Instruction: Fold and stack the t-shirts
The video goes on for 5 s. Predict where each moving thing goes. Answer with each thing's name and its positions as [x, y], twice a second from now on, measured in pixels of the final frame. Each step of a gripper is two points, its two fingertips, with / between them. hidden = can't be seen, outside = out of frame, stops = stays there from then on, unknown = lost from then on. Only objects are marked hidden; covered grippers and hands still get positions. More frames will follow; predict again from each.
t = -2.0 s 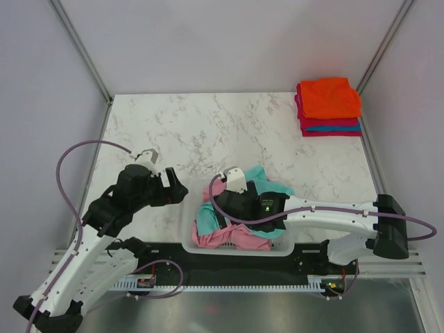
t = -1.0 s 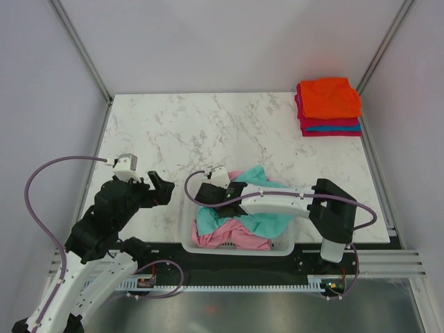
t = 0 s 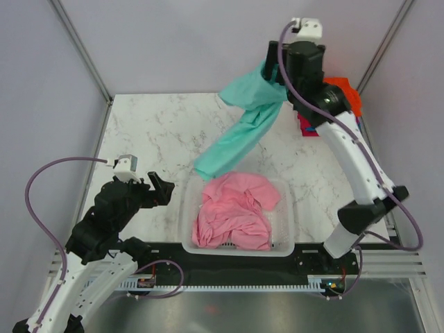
teal t-shirt: [243, 121] [245, 135] [247, 137] [240, 133] [232, 134] [232, 134] [232, 134] [237, 141] [250, 162] [255, 170] [255, 170]
white plastic basket: [238, 216] [238, 216] [222, 207] [163, 162] [140, 127] [132, 110] stops
pink t-shirt: [233, 211] [233, 211] [220, 204] [161, 163] [139, 128] [130, 111] stops
robot's left gripper: [151, 184]/[173, 183] [161, 184]/[183, 183] [186, 202]/[188, 202] [127, 188]/[129, 186] [119, 160]/[119, 158] [117, 144]/[117, 124] [127, 166]/[130, 145] [140, 168]/[147, 152] [156, 159]/[168, 151] [201, 153]/[216, 152] [220, 156]/[235, 157]
robot's right gripper: [269, 64]/[298, 66] [262, 134]/[287, 133] [276, 167]/[299, 166] [272, 177]/[294, 177] [270, 188]/[291, 188] [258, 184]/[279, 184] [218, 116]/[239, 113] [242, 130]/[244, 130] [274, 173]/[291, 175] [279, 190]/[302, 195] [278, 189]/[301, 194]

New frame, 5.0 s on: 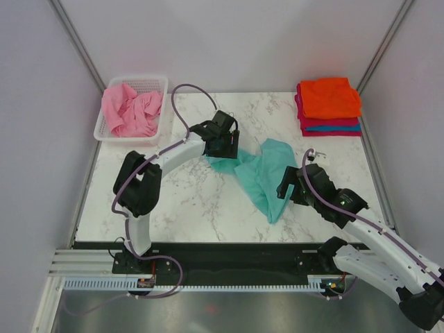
teal t-shirt: [255, 170] [256, 171] [249, 173] [235, 178] [234, 178] [239, 179] [239, 189] stops
robot's left gripper: [220, 156]/[235, 157] [224, 156]/[227, 157] [205, 149]/[205, 149] [173, 179]/[173, 179] [175, 178]/[175, 178] [154, 169]/[154, 169] [162, 184]/[162, 184] [166, 183]/[166, 183] stops
robot's right gripper: [278, 189]/[301, 194] [278, 191]/[301, 196] [273, 189]/[296, 192] [243, 174]/[263, 175] [247, 176]/[247, 176] [323, 151]/[325, 151] [286, 166]/[309, 172] [204, 211]/[224, 205] [201, 208]/[217, 202] [211, 208]/[220, 204] [226, 200]/[226, 200]

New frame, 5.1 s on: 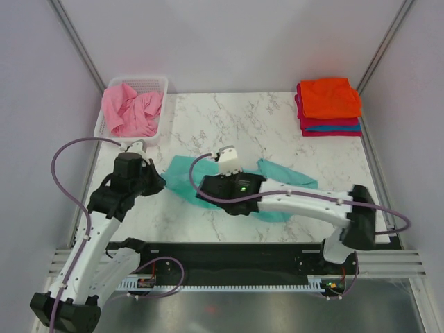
teal t-shirt: [239, 189] [232, 163] [232, 165] [236, 172] [255, 177] [255, 178] [250, 175] [238, 166] [231, 154] stops
robot's left gripper: [165, 181]/[165, 181] [122, 139]/[122, 139] [82, 139]/[82, 139] [145, 91]/[145, 91] [159, 124]/[176, 119] [175, 150]/[192, 146] [192, 179]/[209, 176] [172, 159]/[187, 154] [168, 143]/[184, 138] [155, 194]/[170, 186] [151, 211]/[162, 200]
robot's right gripper: [238, 185]/[238, 185] [315, 134]/[315, 134] [365, 113]/[365, 113] [318, 75]/[318, 75] [272, 104]/[290, 100] [272, 114]/[294, 113] [258, 168]/[277, 166] [234, 150]/[252, 149] [232, 143]/[250, 142] [259, 163]/[279, 165] [276, 195]/[294, 202]

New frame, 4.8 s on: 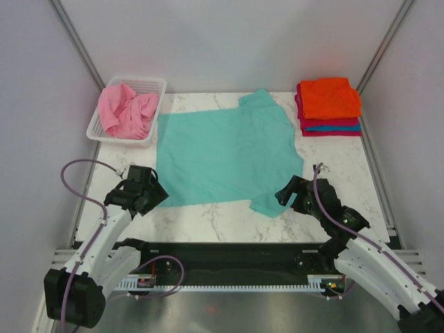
teal t-shirt: [231, 154] [231, 154] [231, 154] [231, 154] [239, 160] [237, 157] stops
robot's left gripper: [152, 206]/[165, 196] [156, 211]/[162, 205] [160, 201]/[160, 201] [161, 197]/[161, 197] [164, 195]/[164, 195] [164, 181]/[164, 181] [163, 173]/[163, 173] [160, 166]/[172, 156] [152, 160]/[167, 151] [154, 171]/[167, 165] [154, 170]/[167, 164]
robot's right gripper: [276, 195]/[294, 201] [277, 199]/[295, 207] [274, 204]/[288, 212] [281, 208]/[281, 208] [295, 203]/[295, 203] [289, 185]/[289, 185] [285, 164]/[285, 164] [282, 143]/[298, 149] [272, 153]/[287, 157] [261, 159]/[274, 162] [288, 109]/[304, 113]

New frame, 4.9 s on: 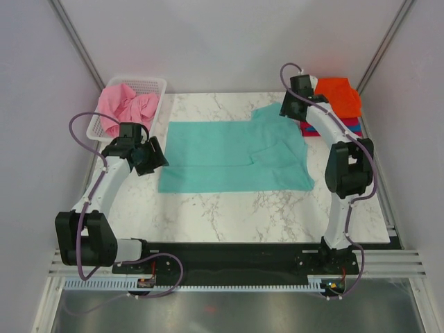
teal t-shirt: [237, 153] [237, 153] [237, 153] [237, 153] [236, 155] [235, 168] [234, 176] stops
robot's left gripper: [154, 170]/[167, 164] [154, 188]/[167, 179] [156, 198]/[167, 186] [160, 192]/[164, 186] [156, 180]/[156, 180] [150, 196]/[152, 193] [138, 195]/[151, 182] [144, 184]/[157, 176] [145, 181]/[156, 175] [146, 181]/[156, 175] [149, 159]/[160, 153]
robot's right gripper: [284, 115]/[299, 119] [293, 169]/[311, 174] [298, 186]/[313, 194] [302, 183]/[309, 188] [309, 188]/[309, 188] [309, 193]/[314, 199] [305, 172]/[318, 185] [274, 103]/[292, 109] [267, 113]/[282, 115] [270, 119]/[274, 120] [270, 127]/[270, 127]

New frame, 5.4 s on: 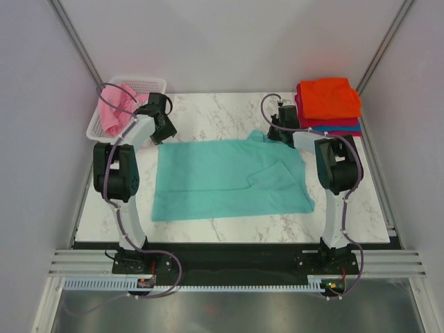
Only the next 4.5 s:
teal t-shirt: [233, 178] [237, 178] [239, 178] [239, 177] [239, 177] [239, 182] [238, 189] [237, 190] [236, 186] [229, 174]
robot's left gripper: [163, 142]/[173, 136] [168, 136]/[177, 130] [173, 137]/[182, 132] [177, 137]/[177, 137] [177, 139]/[177, 139] [170, 155]/[170, 155] [165, 167]/[165, 167] [156, 188]/[168, 181] [171, 180]/[182, 175] [179, 193]/[190, 188]
robot's right gripper: [270, 134]/[270, 134] [292, 136]/[292, 136] [294, 137]/[294, 137] [293, 136]/[293, 136] [292, 125]/[292, 125] [297, 144]/[297, 144] [298, 170]/[298, 170] [300, 185]/[309, 193] [282, 192]/[293, 199] [259, 142]/[270, 148]

